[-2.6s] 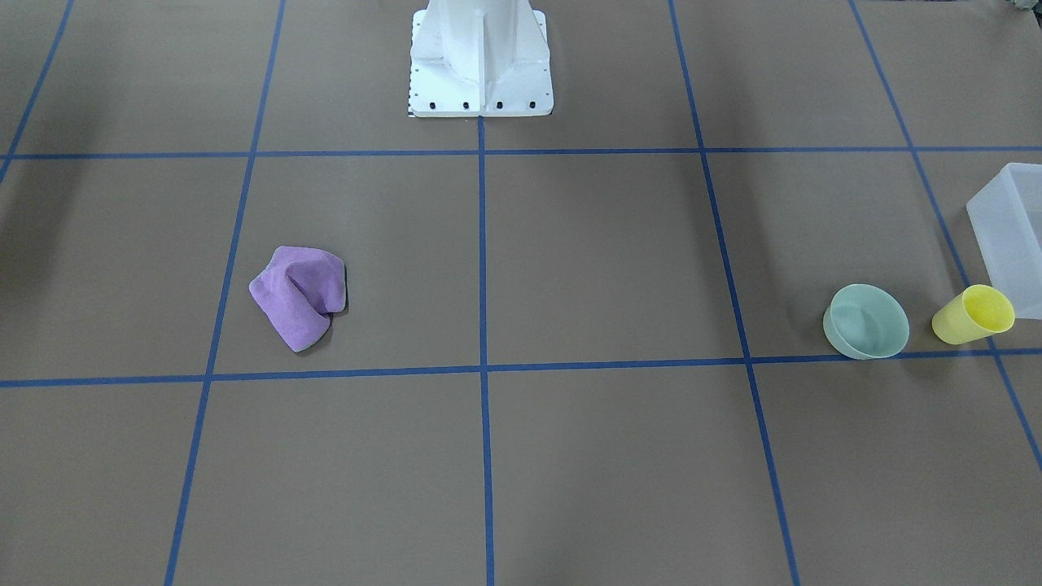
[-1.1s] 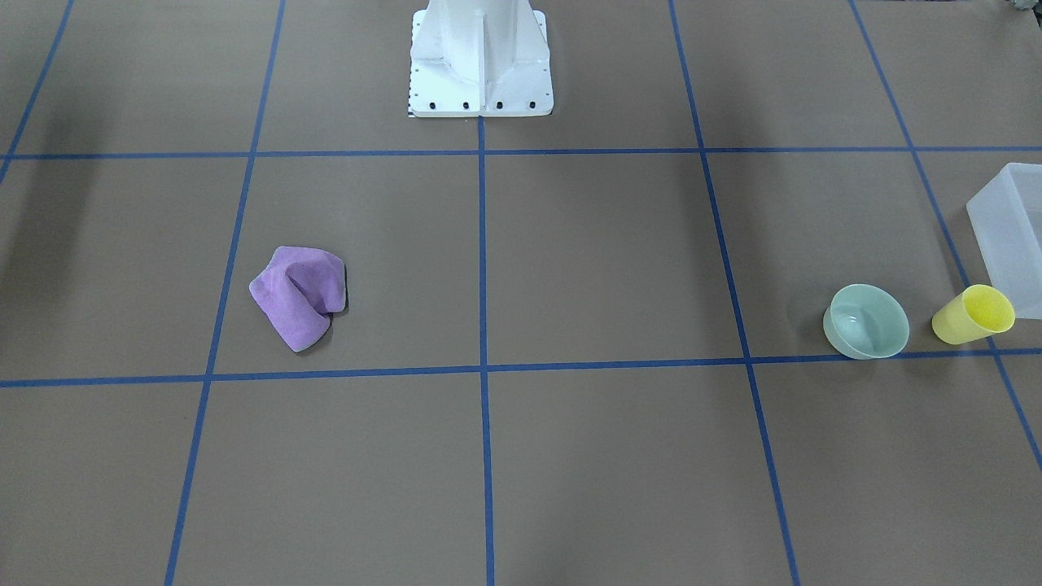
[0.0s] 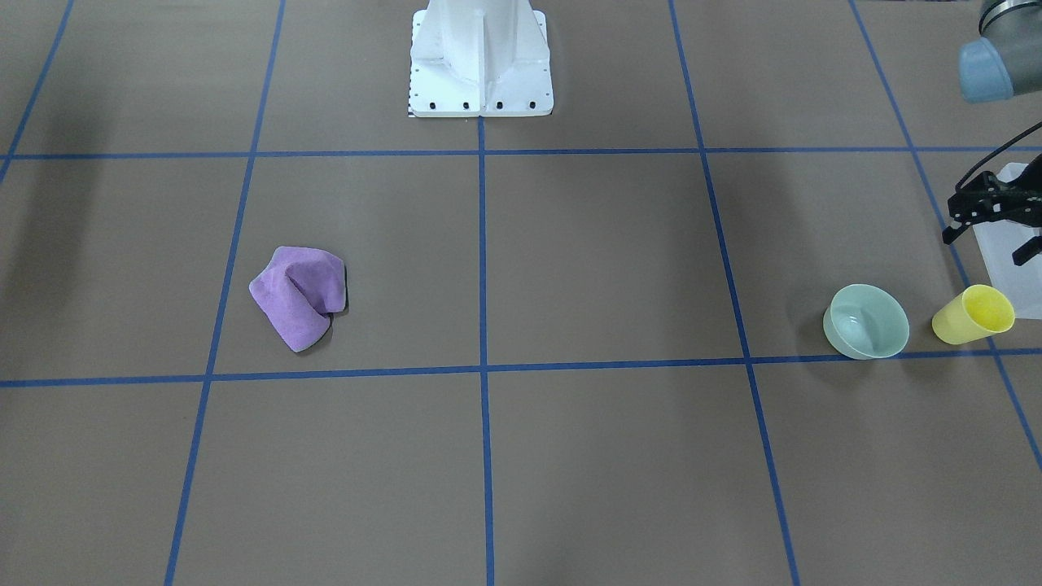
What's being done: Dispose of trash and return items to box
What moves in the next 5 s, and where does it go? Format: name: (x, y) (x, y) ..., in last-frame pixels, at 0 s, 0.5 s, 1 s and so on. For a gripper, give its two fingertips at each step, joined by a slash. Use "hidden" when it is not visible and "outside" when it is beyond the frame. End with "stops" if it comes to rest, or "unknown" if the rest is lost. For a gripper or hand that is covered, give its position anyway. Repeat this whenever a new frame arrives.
yellow cup: (974, 314) (974, 314) (974, 314) (991, 306) (1008, 298) (1018, 293) hidden hidden hidden hidden hidden
right gripper: (946, 241)/(1016, 262) (938, 267)/(998, 286) (930, 293)/(980, 309) (959, 286)/(996, 295) (989, 279)/(1012, 281) (1005, 275)/(1021, 273) outside outside outside outside outside

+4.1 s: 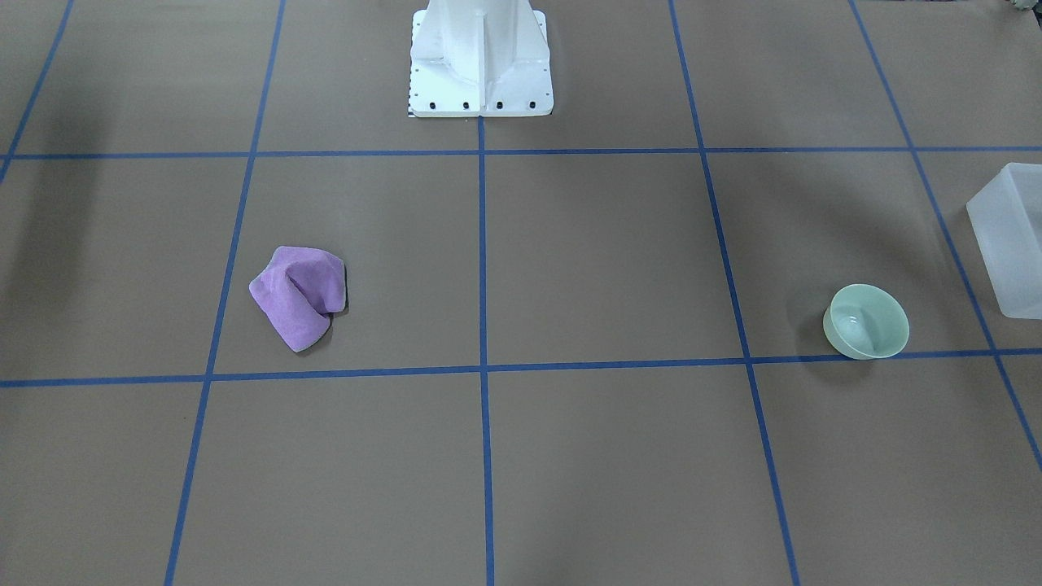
pale green bowl: (866, 322) (866, 322) (866, 322) (866, 322) (866, 322) (862, 320) (856, 316) (870, 303) (908, 279) (999, 253) hidden
right gripper: outside outside outside outside (884, 285)/(944, 298) (885, 296)/(927, 306) (885, 311)/(904, 318) (904, 309)/(911, 314) (943, 288)/(951, 293) outside outside

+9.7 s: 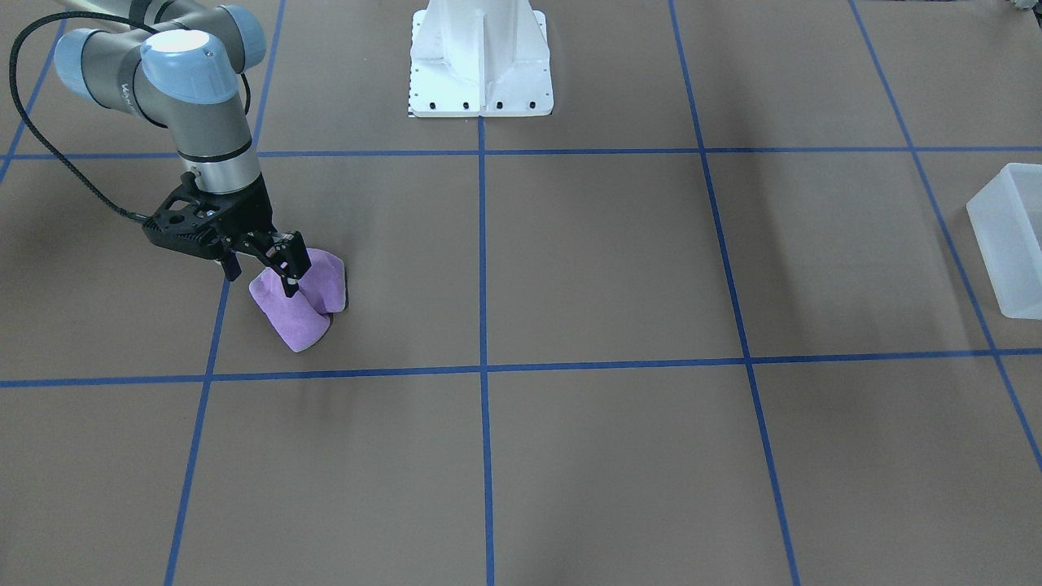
purple cloth: (300, 295) (298, 286) (296, 277) (274, 269) (148, 264) hidden hidden hidden hidden hidden hidden
left gripper: (233, 278)/(291, 295) (243, 266)/(284, 277) (252, 253)/(277, 260) (237, 242)/(247, 245) (94, 238)/(106, 243) outside outside outside outside outside outside

